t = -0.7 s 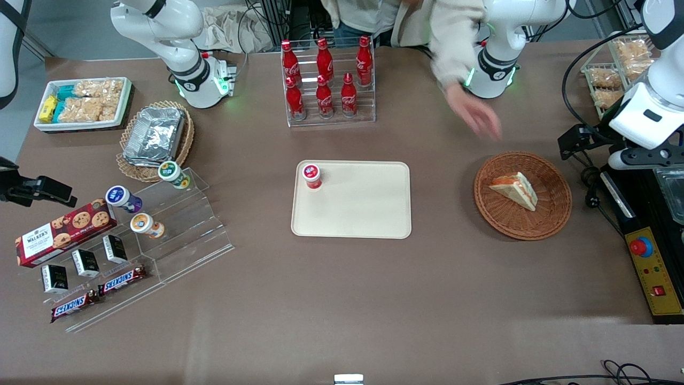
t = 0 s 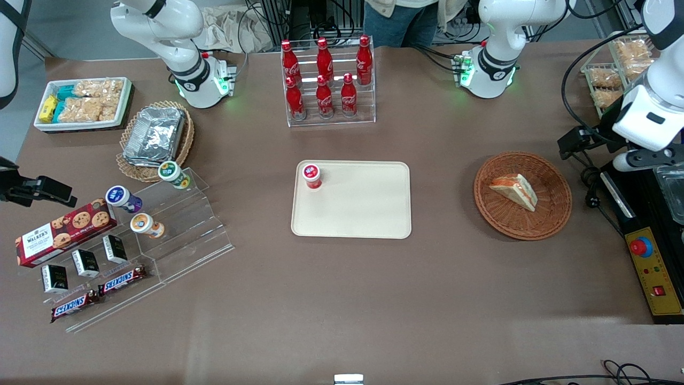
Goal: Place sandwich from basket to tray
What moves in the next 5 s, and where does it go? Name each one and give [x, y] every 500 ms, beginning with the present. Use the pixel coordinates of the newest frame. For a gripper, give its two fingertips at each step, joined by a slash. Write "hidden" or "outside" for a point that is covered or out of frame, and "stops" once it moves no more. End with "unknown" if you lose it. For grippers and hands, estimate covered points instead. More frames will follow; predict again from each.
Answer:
wrapped triangular sandwich: [515, 190] [515, 190] [515, 190] [515, 190] [515, 190] [515, 190] [515, 191] [518, 194] [499, 183] [451, 187] [414, 195]
gripper: [562, 157]/[605, 150] [558, 164]/[588, 140] [535, 178]/[558, 153] [520, 189]/[539, 165] [512, 196]/[529, 172] [508, 199]/[525, 177] [508, 196]/[519, 181] [516, 192]/[523, 184] [498, 174]/[505, 170] [448, 170]/[456, 170] [405, 175]/[411, 176]

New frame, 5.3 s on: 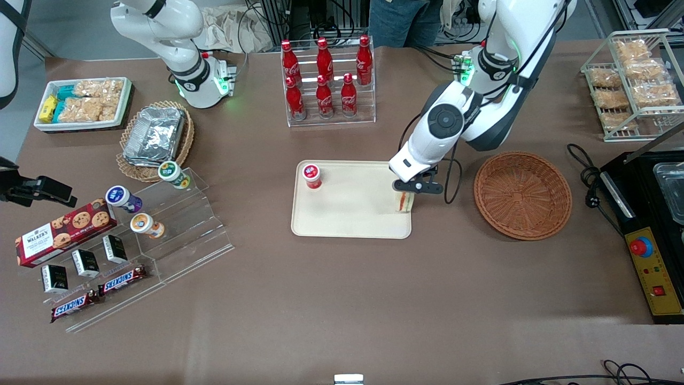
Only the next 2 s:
gripper: [403, 176]/[409, 177] [398, 182]/[404, 182] [395, 185]/[407, 186] [389, 199]/[419, 192] [424, 193]/[460, 183]

